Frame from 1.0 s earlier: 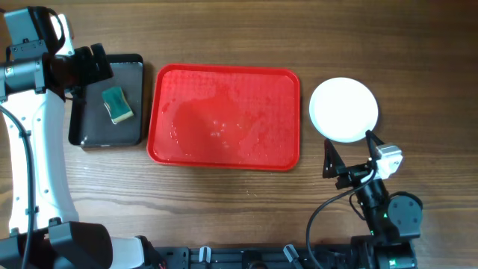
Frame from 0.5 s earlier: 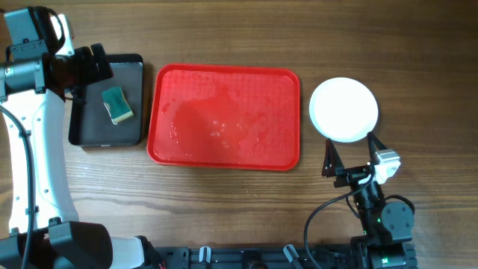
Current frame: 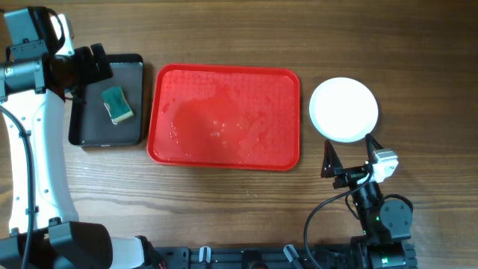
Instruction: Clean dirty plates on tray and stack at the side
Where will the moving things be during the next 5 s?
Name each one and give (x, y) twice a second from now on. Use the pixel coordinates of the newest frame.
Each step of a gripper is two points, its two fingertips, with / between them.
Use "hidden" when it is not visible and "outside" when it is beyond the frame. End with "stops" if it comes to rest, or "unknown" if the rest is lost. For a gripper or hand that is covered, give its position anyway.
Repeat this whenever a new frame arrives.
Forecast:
robot's left gripper: (61, 77)/(103, 65) (61, 77)/(103, 65) (58, 61)/(109, 52) (54, 89)/(110, 81) (98, 125)/(146, 125) (116, 138)/(159, 139) (121, 140)/(163, 142) stops

